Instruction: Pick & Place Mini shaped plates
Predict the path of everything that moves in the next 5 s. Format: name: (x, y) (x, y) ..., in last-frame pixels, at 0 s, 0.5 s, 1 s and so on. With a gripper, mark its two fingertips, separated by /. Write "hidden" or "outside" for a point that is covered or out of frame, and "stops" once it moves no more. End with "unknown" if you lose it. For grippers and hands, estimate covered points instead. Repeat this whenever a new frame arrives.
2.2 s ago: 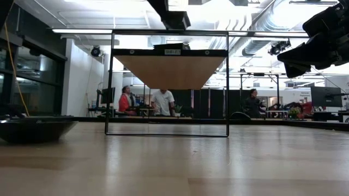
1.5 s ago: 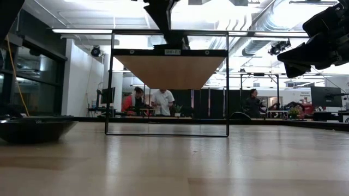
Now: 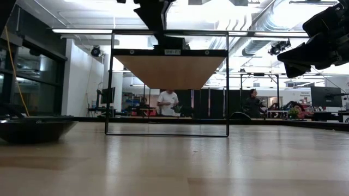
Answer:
robot's left gripper: (162, 40)/(162, 40) (163, 39)/(163, 40) (164, 39)/(162, 40) (164, 39)/(160, 40) (148, 10)/(143, 10) (114, 0)/(104, 0) (42, 13)/(14, 7) (24, 37)/outside (26, 64)/outside (19, 94)/(13, 94) (33, 96)/(35, 94)

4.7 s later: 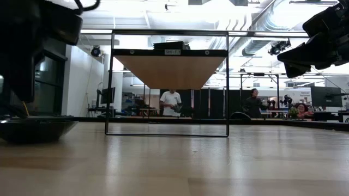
black rounded mini plate: (34, 130) (34, 130) (34, 130) (34, 130) (35, 130) (37, 131) (37, 128) (33, 116) (28, 103) hidden hidden
robot's left gripper: (32, 95)/(30, 93) (33, 101)/(35, 99) (38, 62)/(8, 55) (32, 66)/outside (38, 85)/(3, 89) (46, 104)/(15, 113) (53, 110)/(26, 120) (34, 117)/(33, 117) (5, 81)/(5, 81) outside outside

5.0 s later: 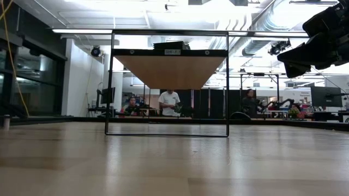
black rounded mini plate: hidden hidden (177, 8) (172, 18) (170, 30) (166, 48) hidden hidden hidden hidden hidden
robot's left gripper: outside outside outside (157, 13)/(157, 13) (154, 30)/(154, 30) (160, 55)/(160, 55) (161, 57)/(161, 57) (162, 59)/(162, 59) (162, 61)/(162, 61) (162, 60)/(162, 60) (166, 59)/(163, 60)

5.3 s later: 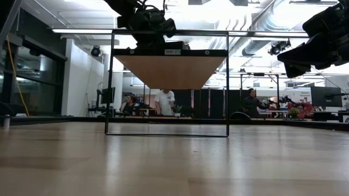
robot's left gripper: (166, 59)/(163, 60) (165, 60)/(163, 62) (165, 62)/(163, 63) (166, 62)/(158, 66) (152, 49)/(143, 52) (111, 50)/(102, 43) (98, 24)/(89, 17) (71, 3)/outside (5, 25)/outside outside outside

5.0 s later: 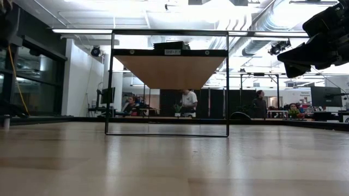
black angular mini plate: hidden hidden hidden hidden hidden (14, 44) (85, 13) (138, 6) (164, 28) (169, 39) (172, 42)
robot's left gripper: outside outside outside outside outside outside outside (124, 7)/(124, 7) (152, 29)/(152, 29) (163, 53)/(163, 53) (165, 42)/(165, 42)

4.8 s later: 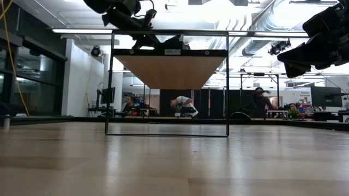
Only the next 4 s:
robot's left gripper: (163, 48)/(163, 48) (165, 46)/(165, 46) (164, 56)/(164, 56) (167, 62)/(167, 62) (167, 63)/(167, 63) (167, 64)/(168, 63) (166, 64)/(167, 64) (166, 64)/(167, 63) (165, 65)/(170, 61)

